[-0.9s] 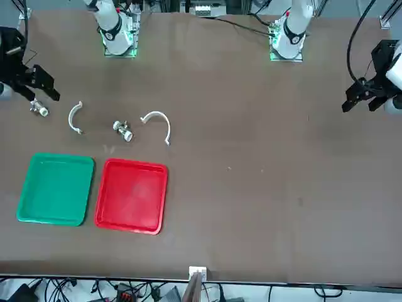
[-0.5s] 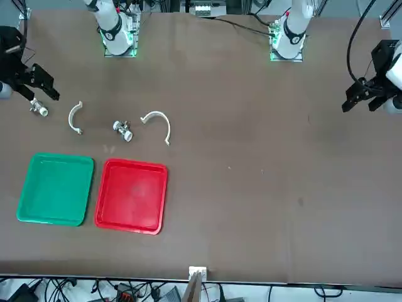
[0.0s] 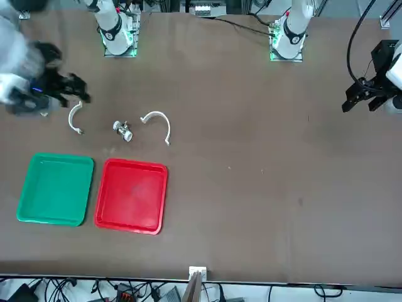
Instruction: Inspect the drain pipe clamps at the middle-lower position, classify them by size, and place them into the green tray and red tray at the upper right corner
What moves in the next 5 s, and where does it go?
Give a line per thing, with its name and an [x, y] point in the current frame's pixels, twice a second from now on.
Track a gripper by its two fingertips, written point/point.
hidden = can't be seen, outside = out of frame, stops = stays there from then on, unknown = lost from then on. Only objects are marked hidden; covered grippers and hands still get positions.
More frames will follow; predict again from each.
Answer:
large white curved pipe clamp: [156, 127] [156, 127] [156, 127] [156, 127] [156, 127] [153, 131] [139, 145] [121, 176] [128, 194] [128, 196] [128, 198]
left gripper: [89, 101]/[65, 105] [147, 103]/[139, 106] [158, 111]/[149, 113] [169, 120]/[158, 120] [170, 122]/[162, 121] [165, 124]/[161, 123] [153, 135]/[149, 135] [135, 165]/[130, 166] [142, 185]/[136, 186] [127, 182]/[121, 185] [100, 168]/[93, 171]

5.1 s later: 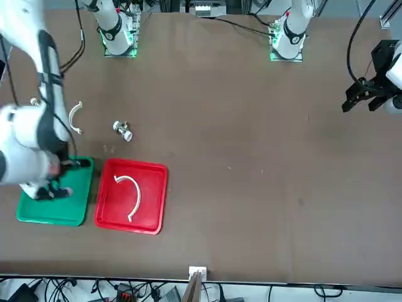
small white curved pipe clamp: [75, 118] [75, 118] [75, 118] [75, 118] [72, 119] [68, 123] [62, 151] [63, 173] [64, 182] stops
left gripper: [90, 162]/[83, 165] [81, 130]/[73, 131] [77, 114]/[68, 115] [75, 114]/[69, 114] [71, 118]/[66, 116] [65, 123]/[60, 121] [60, 150]/[54, 149] [60, 172]/[55, 172] [57, 182]/[51, 180] [40, 175]/[27, 171] [28, 148]/[1, 151]

